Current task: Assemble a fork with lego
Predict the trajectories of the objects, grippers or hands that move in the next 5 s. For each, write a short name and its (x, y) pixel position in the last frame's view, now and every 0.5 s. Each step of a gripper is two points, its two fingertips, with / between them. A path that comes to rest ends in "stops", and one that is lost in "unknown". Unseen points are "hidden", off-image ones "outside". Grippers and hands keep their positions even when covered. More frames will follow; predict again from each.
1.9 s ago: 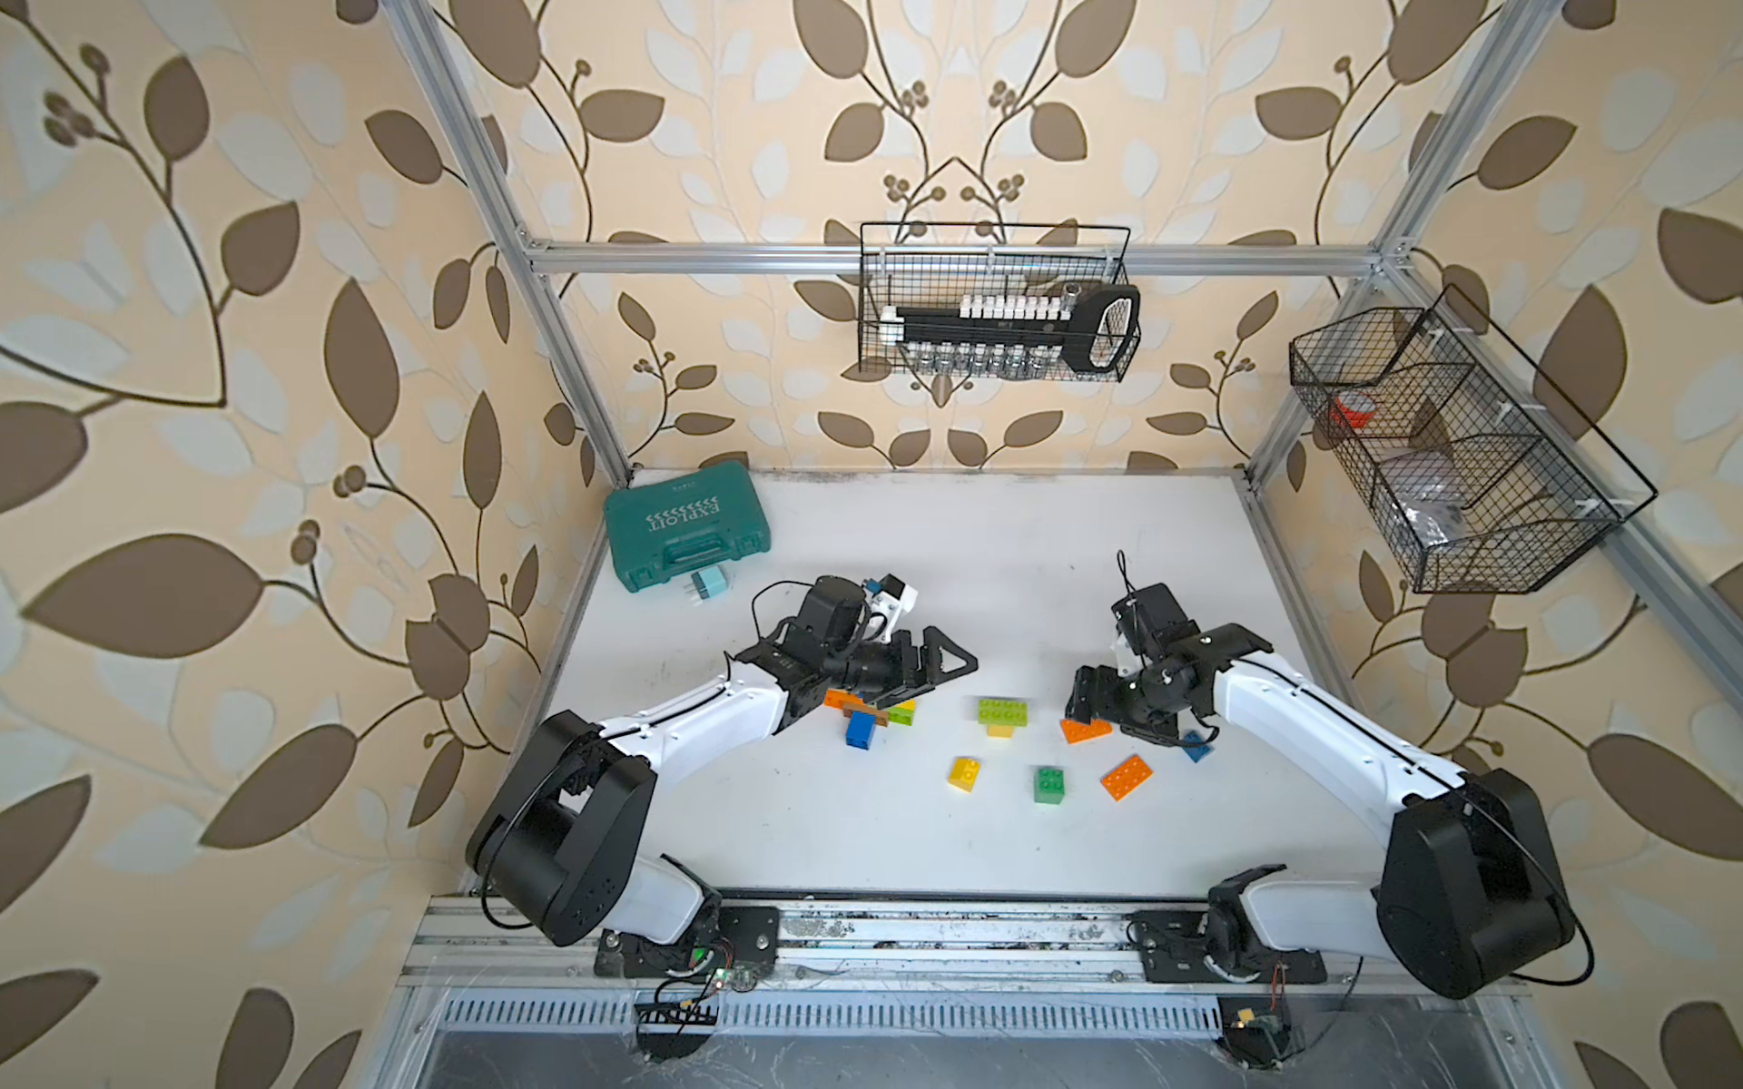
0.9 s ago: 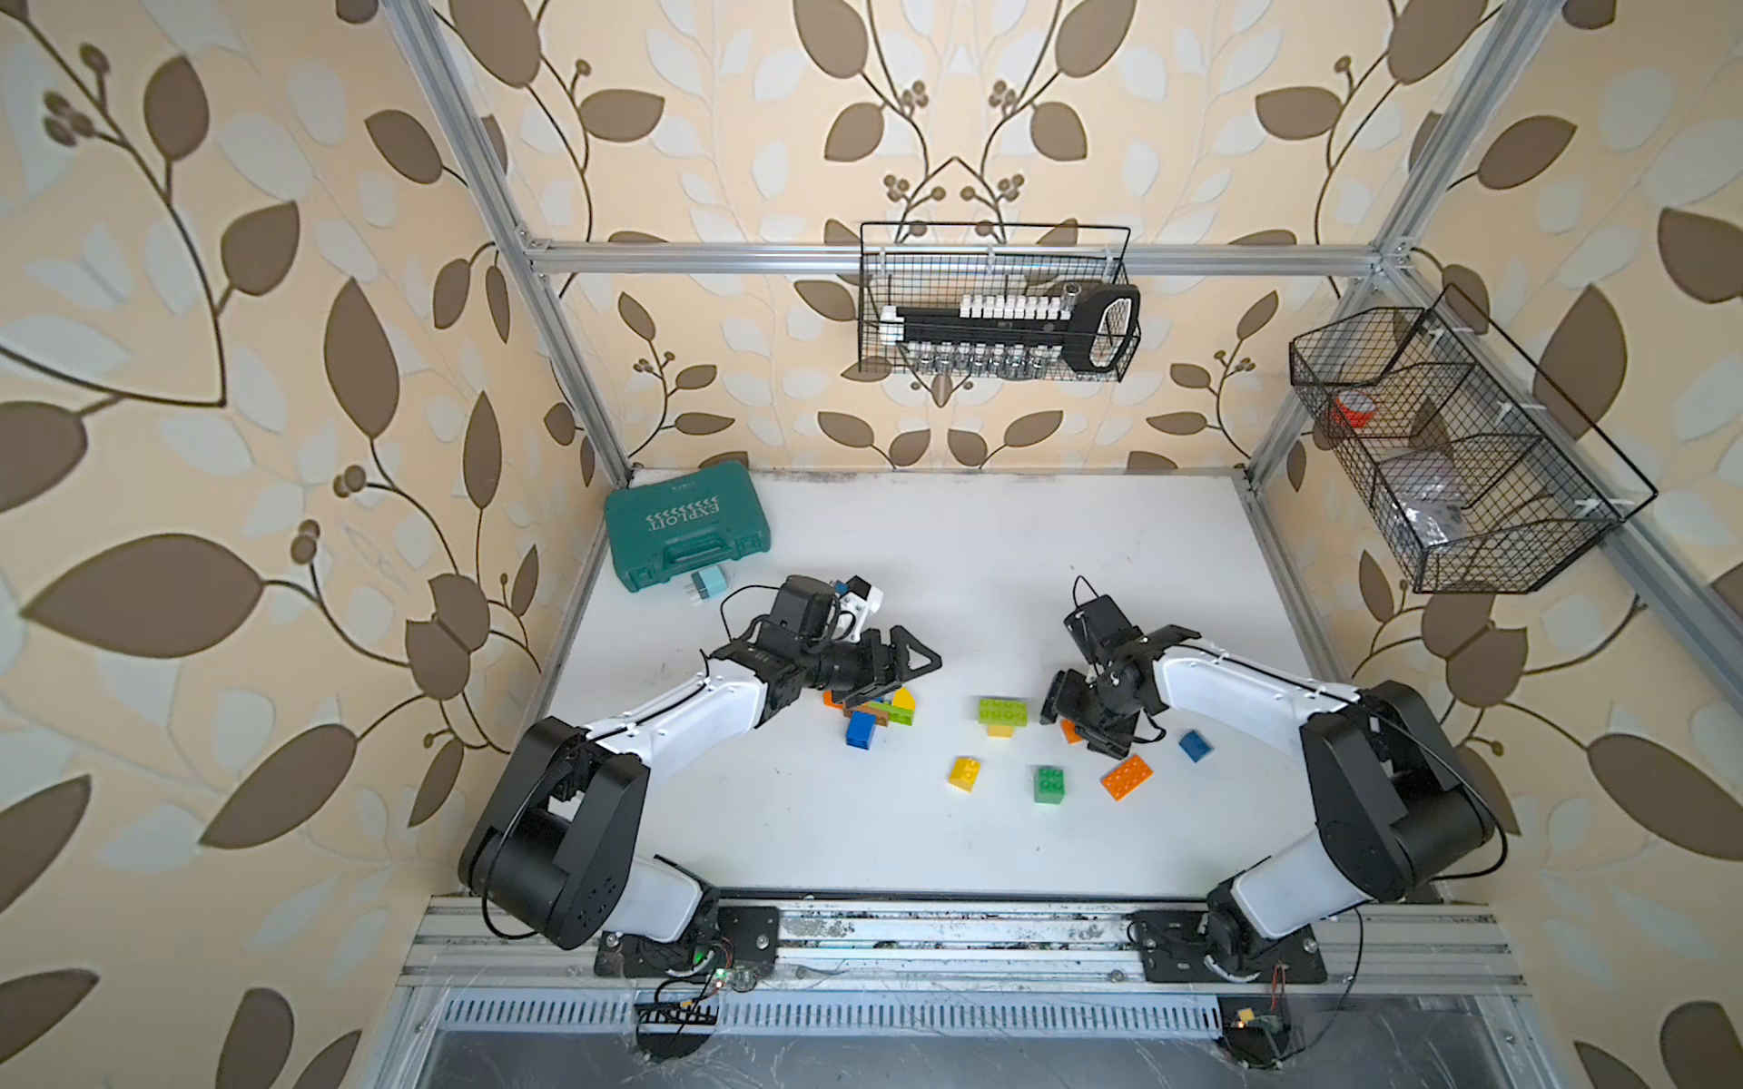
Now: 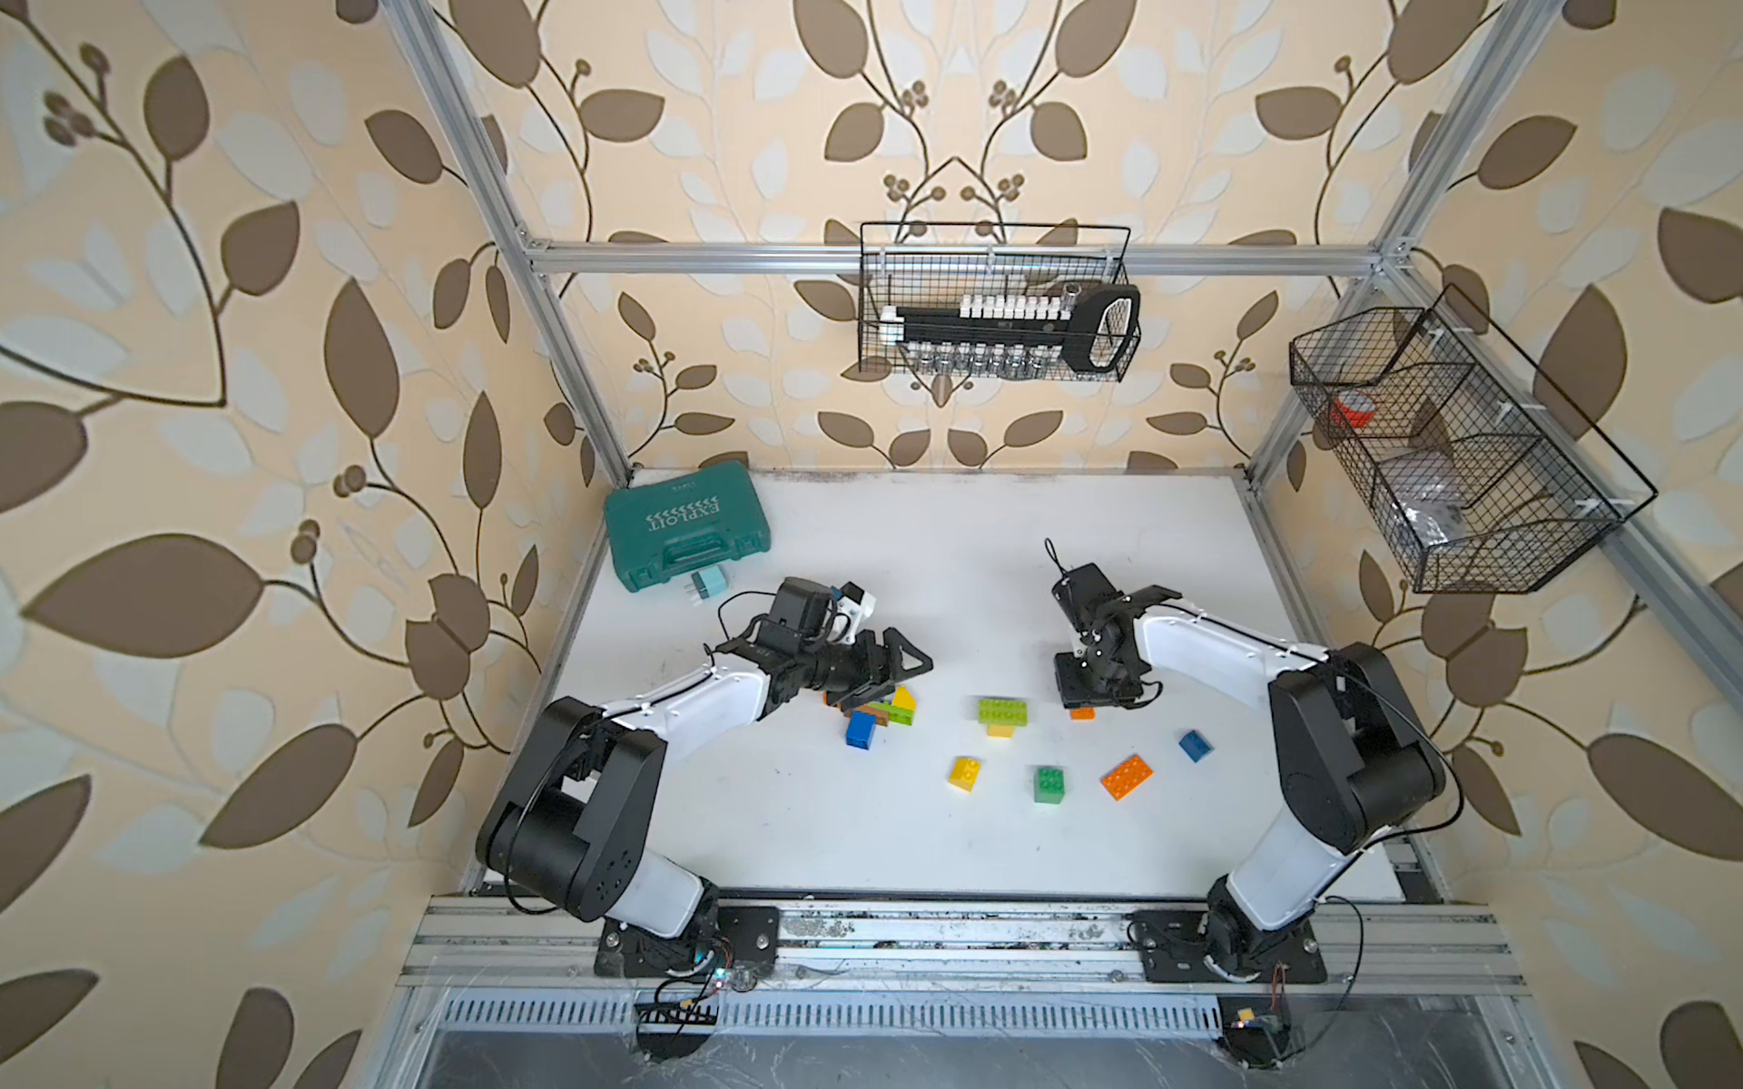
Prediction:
orange lego brick: (1079, 705) (1079, 700) hidden hidden (1081, 694) (1081, 694) (1076, 689) (1057, 684) (1044, 695) (1036, 710) (1030, 714)
robot's left gripper: (893, 686)/(929, 664) (893, 689)/(928, 666) (893, 689)/(927, 666) (895, 688)/(928, 666) (895, 689)/(928, 668) (894, 691)/(926, 669) (895, 690)/(926, 669) (923, 694)/(947, 676) (963, 721)/(985, 706) (980, 717)/(998, 706) (985, 715)/(999, 706)
robot's right gripper: (1067, 701)/(1098, 699) (1065, 697)/(1103, 693) (1071, 715)/(1102, 712) (1074, 715)/(1100, 709) (1056, 682)/(1088, 674) (1062, 685)/(1090, 677) (1065, 684)/(1082, 679) (1042, 661)/(1057, 650) (1021, 711)/(1027, 694) (1018, 722)/(1021, 704) (1012, 718)/(1013, 700)

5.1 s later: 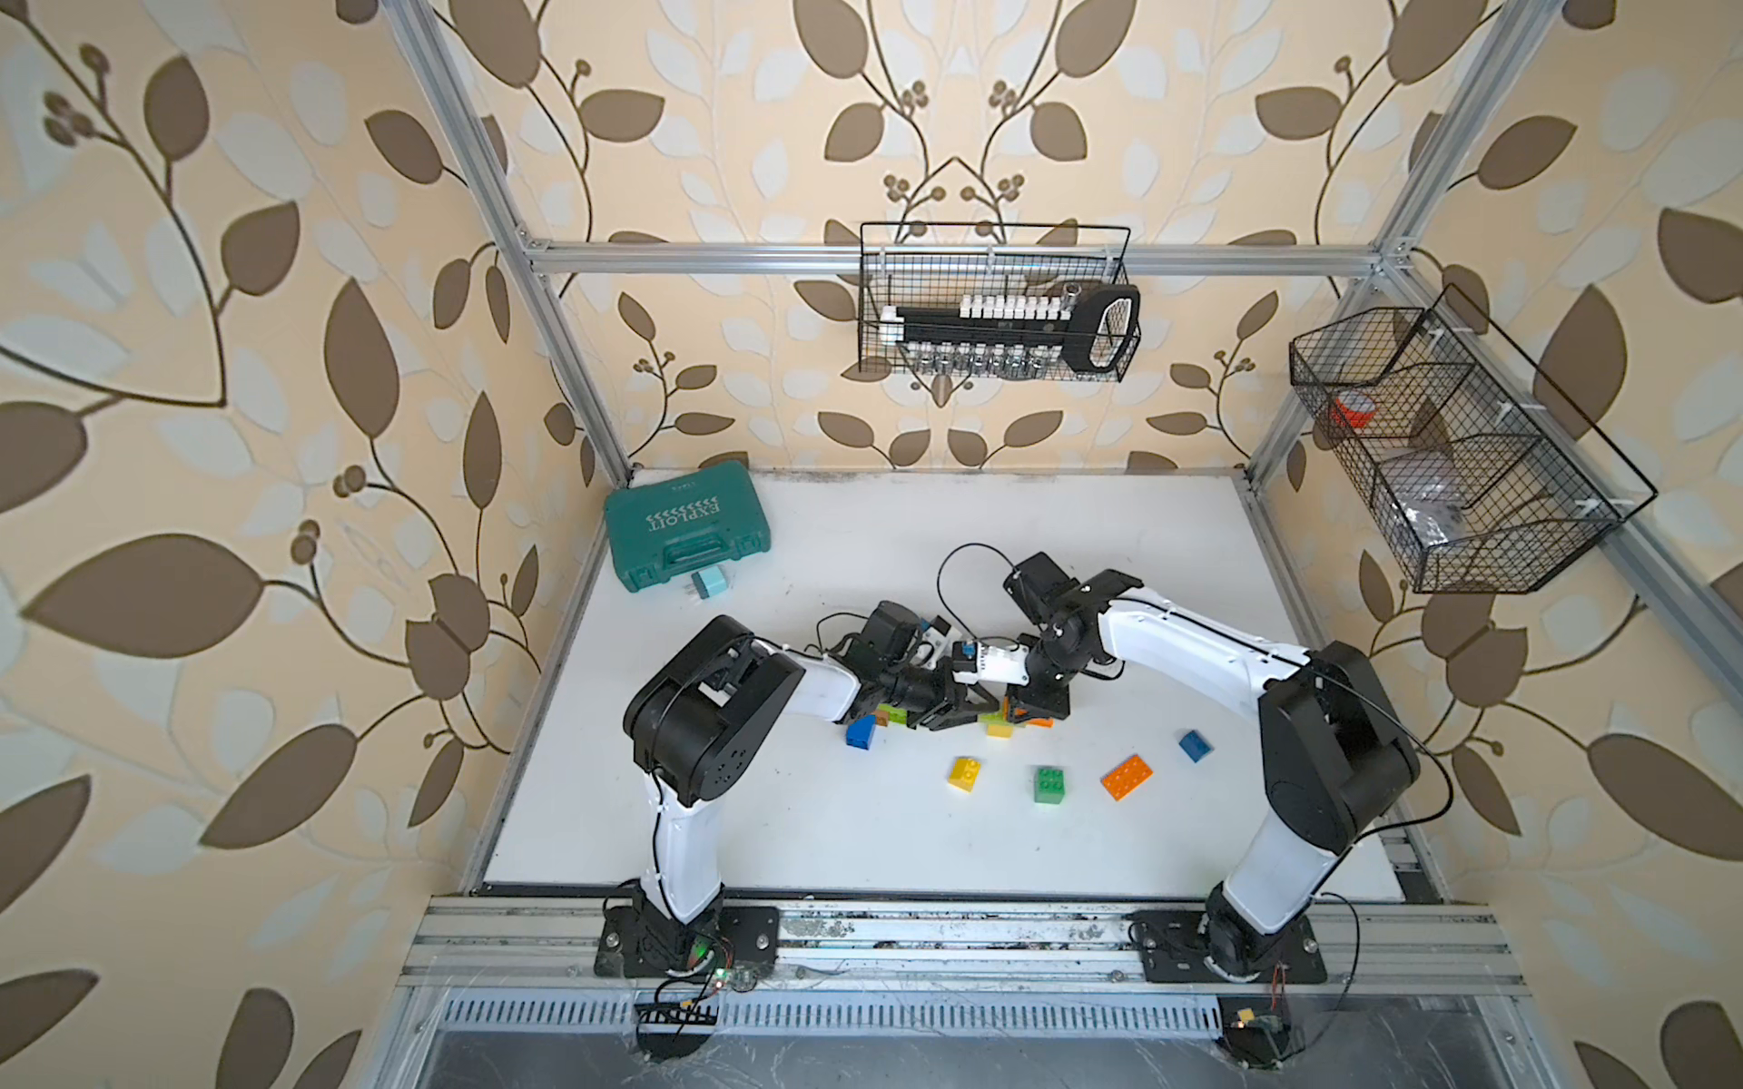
robot's left gripper: (985, 716)/(998, 707) (984, 719)/(997, 711) (983, 718)/(995, 709) (976, 716)/(993, 703) (967, 708)/(985, 692) (964, 709)/(983, 693) (962, 687)/(982, 676) (951, 682)/(969, 671) stops
robot's right gripper: (1011, 719)/(1011, 701) (1009, 723)/(1010, 705) (1009, 725)/(1010, 706) (1010, 719)/(1010, 700) (1015, 711)/(1015, 689) (1011, 723)/(1019, 660) (1026, 653)/(1072, 610) (1072, 664)/(1139, 650) (1111, 730)/(1179, 757) (1102, 767)/(1143, 798) (1096, 778)/(1128, 804)

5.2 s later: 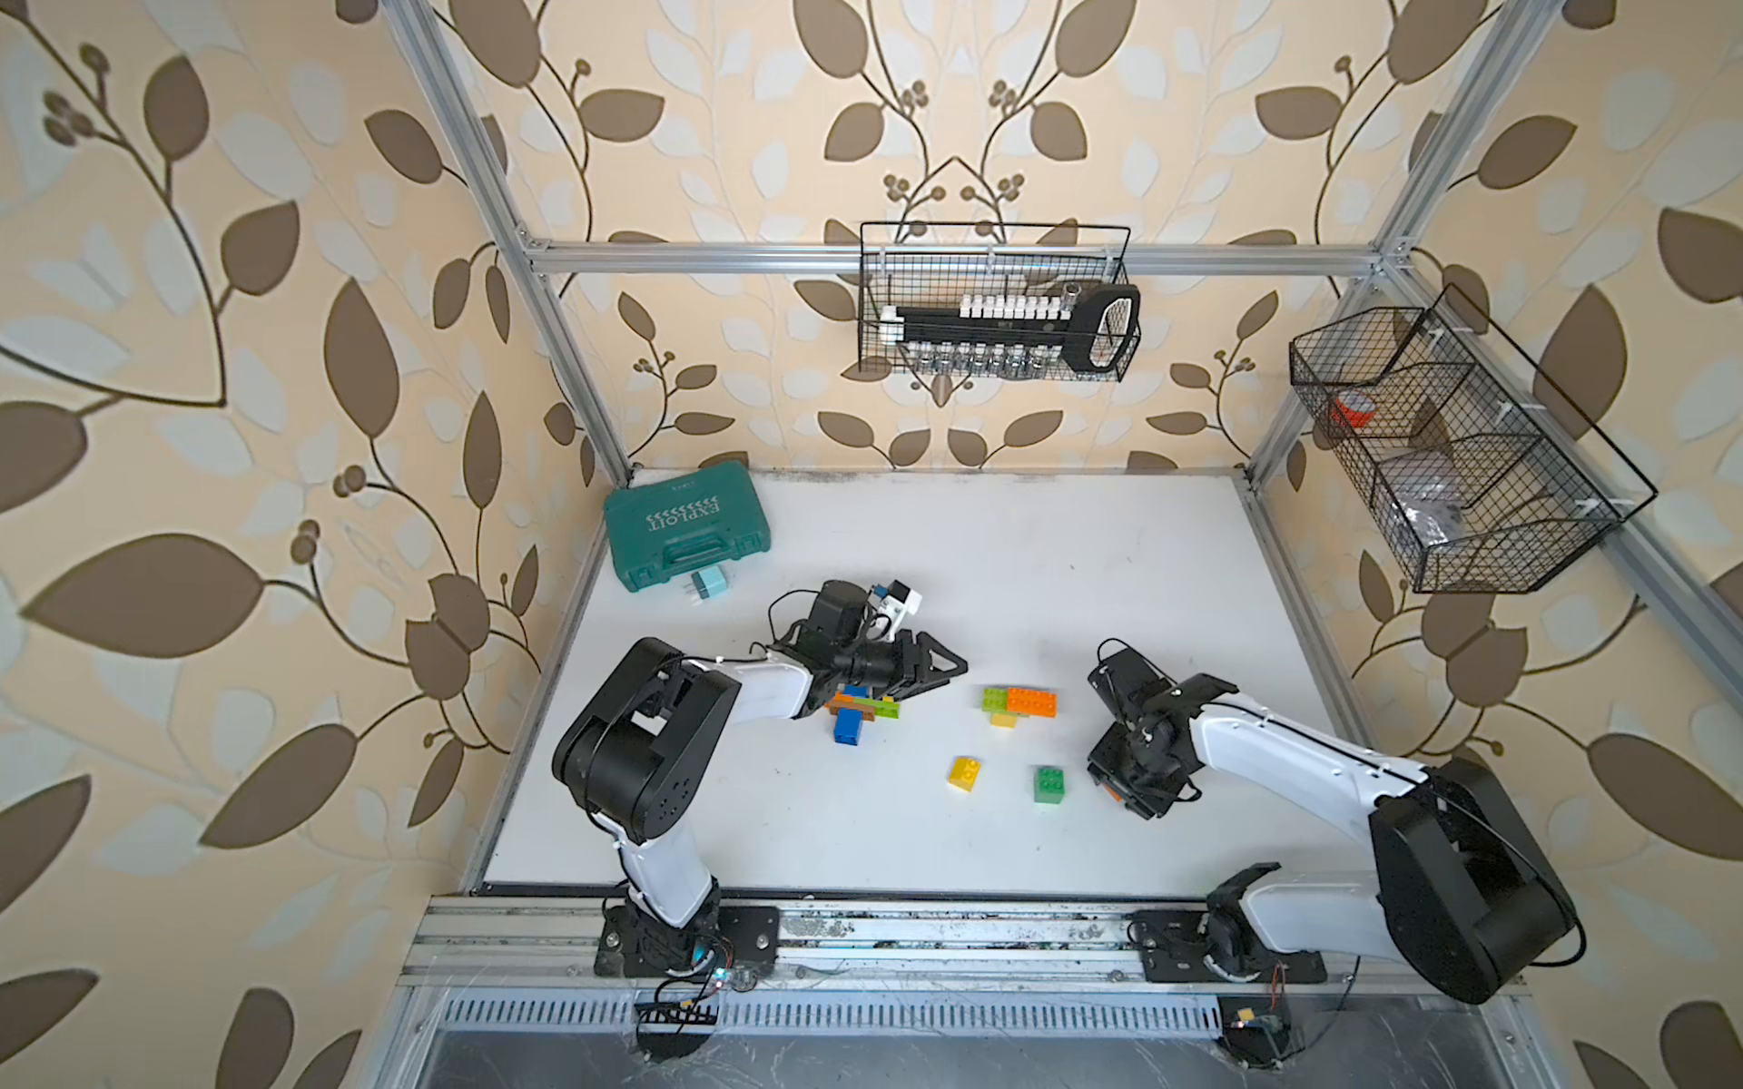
orange lego brick: (1125, 781) (1120, 784) (1108, 764) (1105, 754) (1109, 754) (1111, 754) (1109, 737) (1089, 671) (1035, 677) (981, 683) (979, 687)
robot's left gripper: (949, 678)/(966, 668) (948, 679)/(965, 668) (948, 681)/(963, 670) (946, 680)/(962, 669) (946, 680)/(962, 669) (946, 681)/(962, 670) (943, 684)/(959, 673) (936, 671)/(952, 659) (905, 646)/(921, 632) stops
robot's right gripper: (1100, 783)/(1127, 805) (1103, 789)/(1125, 799) (1080, 765)/(1118, 767) (1091, 755)/(1131, 759) (1094, 758)/(1128, 764) (1096, 758)/(1128, 763) (1100, 759)/(1122, 762) (1076, 674)/(1095, 670) (1008, 687)/(1016, 670) (991, 697)/(996, 679) (993, 701)/(997, 684)

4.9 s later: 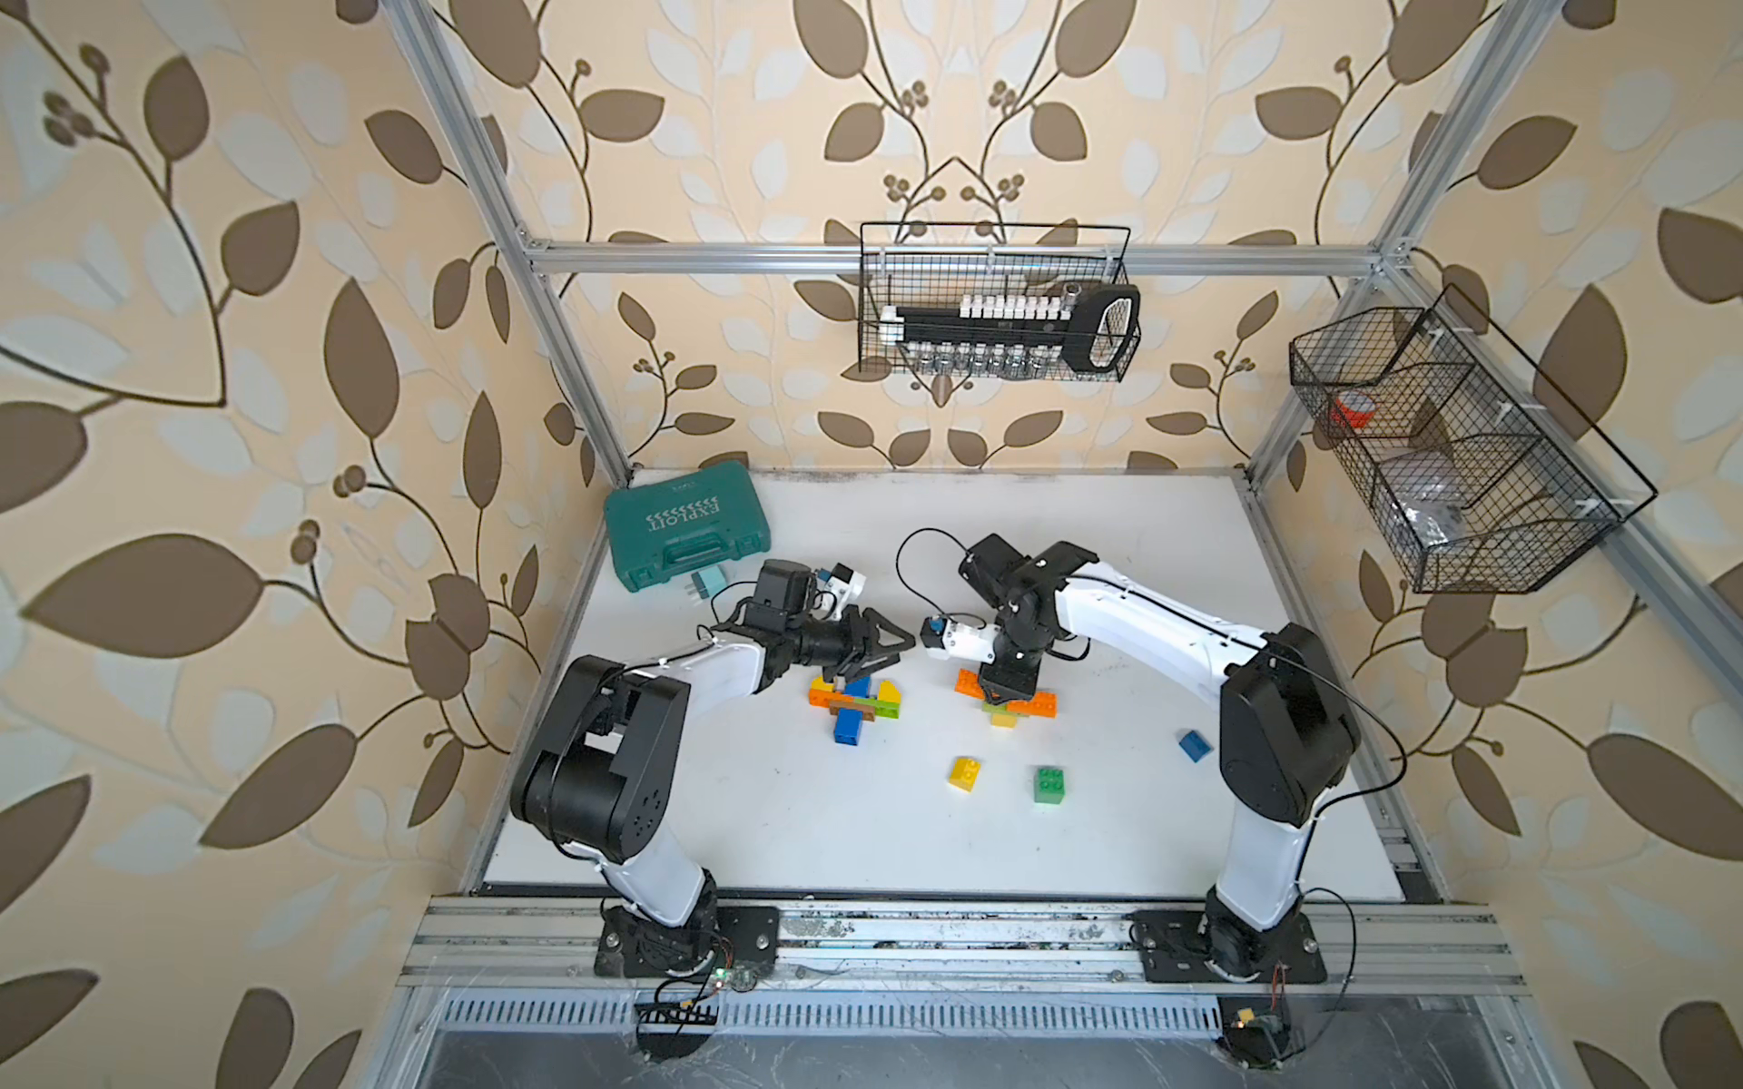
robot's right gripper: (992, 701)/(995, 683) (997, 707)/(1000, 689) (1002, 710)/(1005, 692) (1004, 715)/(1006, 696) (1004, 713)/(1006, 694) (1006, 701)/(1007, 682) (1003, 709)/(1005, 684) (1001, 696)/(1011, 660) (1033, 698)/(1061, 678) (1064, 781)/(1102, 778) (1041, 780)/(1082, 781)

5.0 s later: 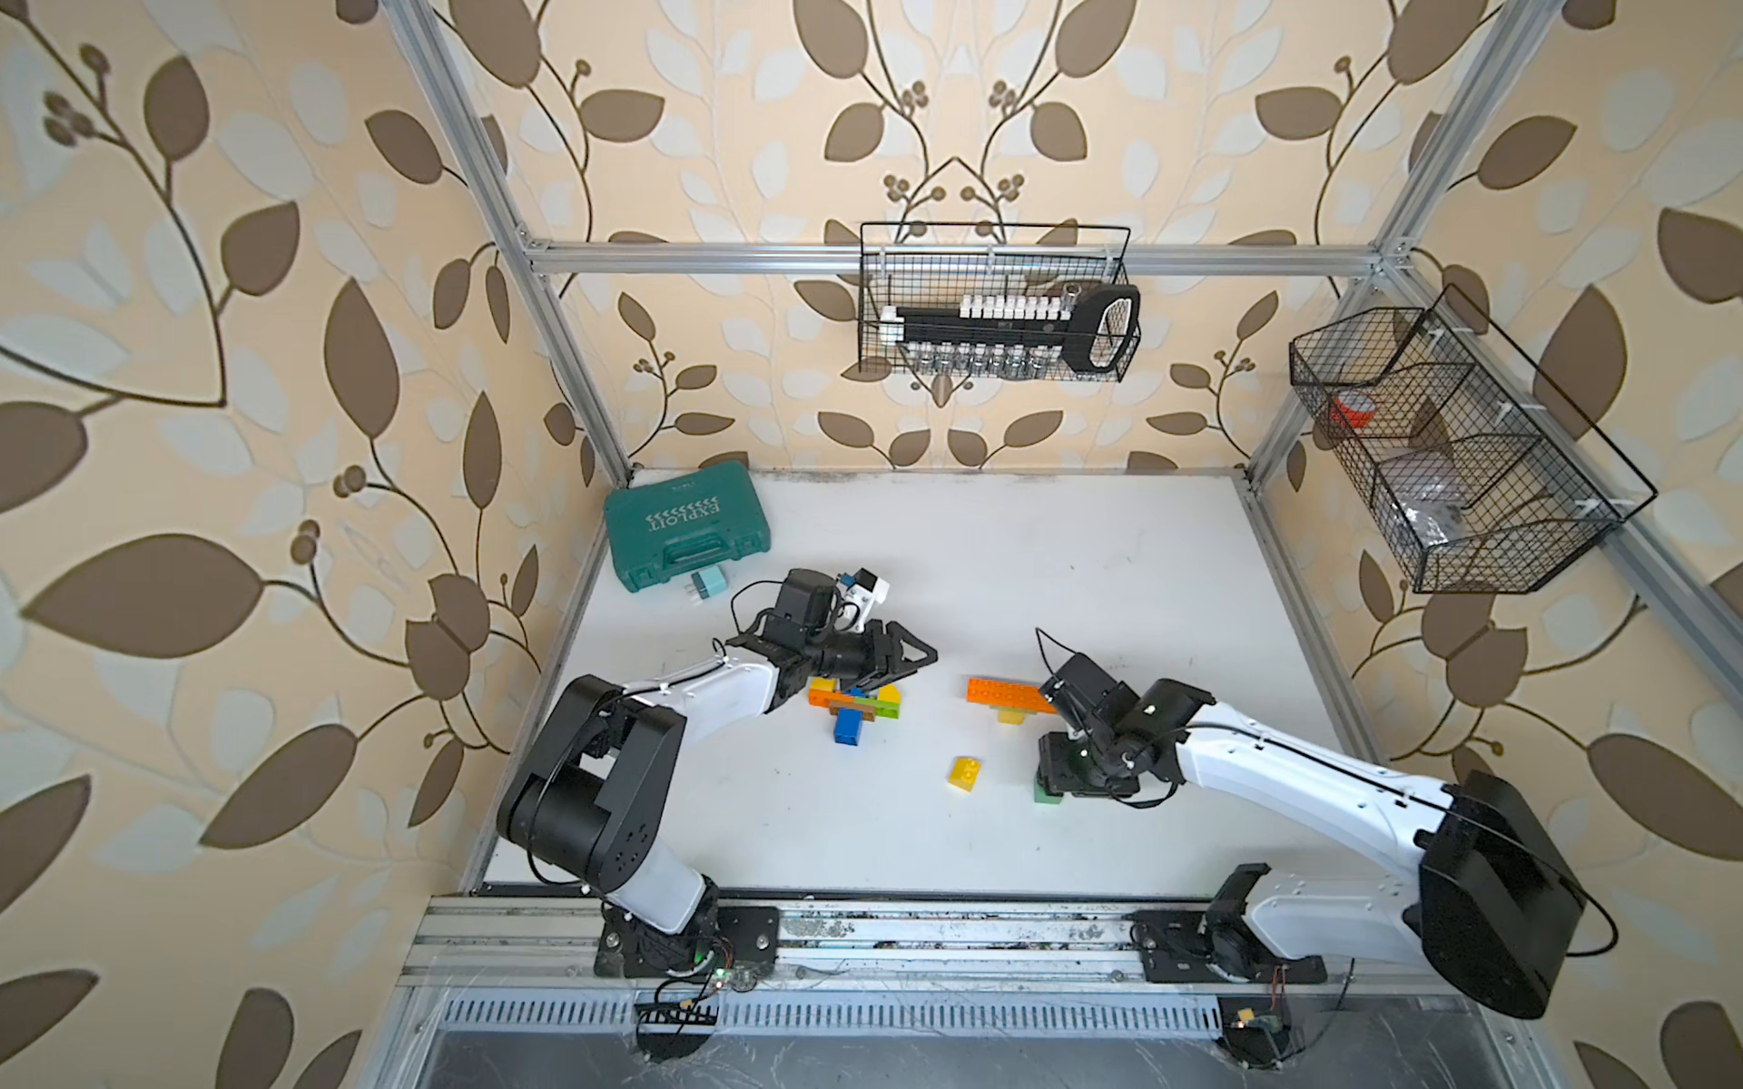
green lego brick: (1049, 784) (1049, 784) hidden (1027, 746) (1030, 704) (1030, 675) (1025, 682) stops
robot's left gripper: (917, 667)/(936, 656) (917, 669)/(936, 658) (917, 671)/(936, 660) (916, 676)/(935, 665) (926, 683)/(943, 670) (961, 697)/(978, 684) (977, 700)/(993, 688) stops
robot's right gripper: (1041, 780)/(1082, 781) (1034, 783)/(1073, 779) (1038, 784)/(1066, 781) (1025, 759)/(1045, 751) (1034, 712)/(1042, 691) (1012, 683)/(1014, 663) (1013, 686)/(1015, 667) (1017, 697)/(1019, 678) stops

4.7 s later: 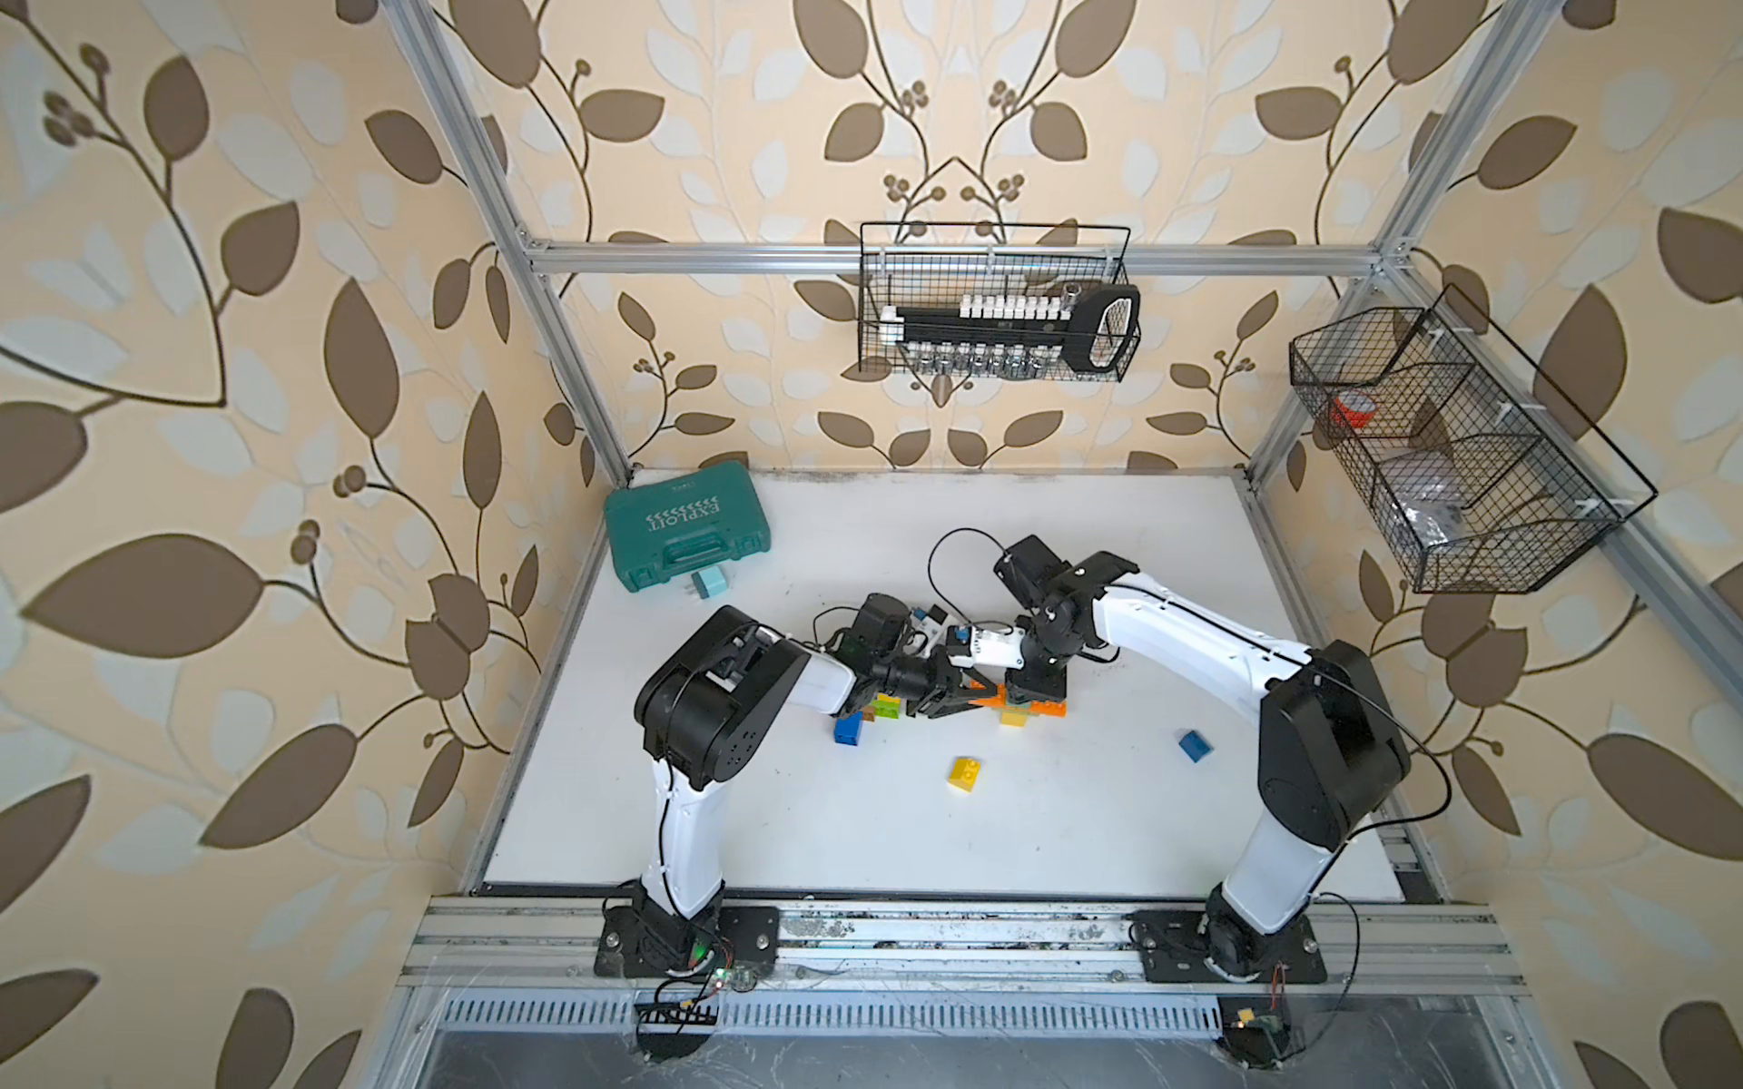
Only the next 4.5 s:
small blue lego brick: (1196, 743) (1196, 743) (1196, 743) (1196, 743) (1196, 743) (1196, 743) (1196, 743) (1196, 743) (1181, 755) (1165, 768)
robot's left gripper: (984, 703)/(997, 692) (979, 704)/(995, 691) (957, 685)/(973, 671) (944, 680)/(961, 665) (941, 682)/(959, 667) (938, 672)/(957, 661) stops
robot's right gripper: (1013, 705)/(1014, 685) (1011, 704)/(1012, 685) (1010, 704)/(1011, 685) (1006, 716)/(1008, 693) (1008, 712)/(1014, 680) (1044, 665)/(1093, 618) (1119, 651)/(1190, 648) (1185, 686)/(1245, 723) (1151, 698)/(1202, 737) (1120, 721)/(1182, 759)

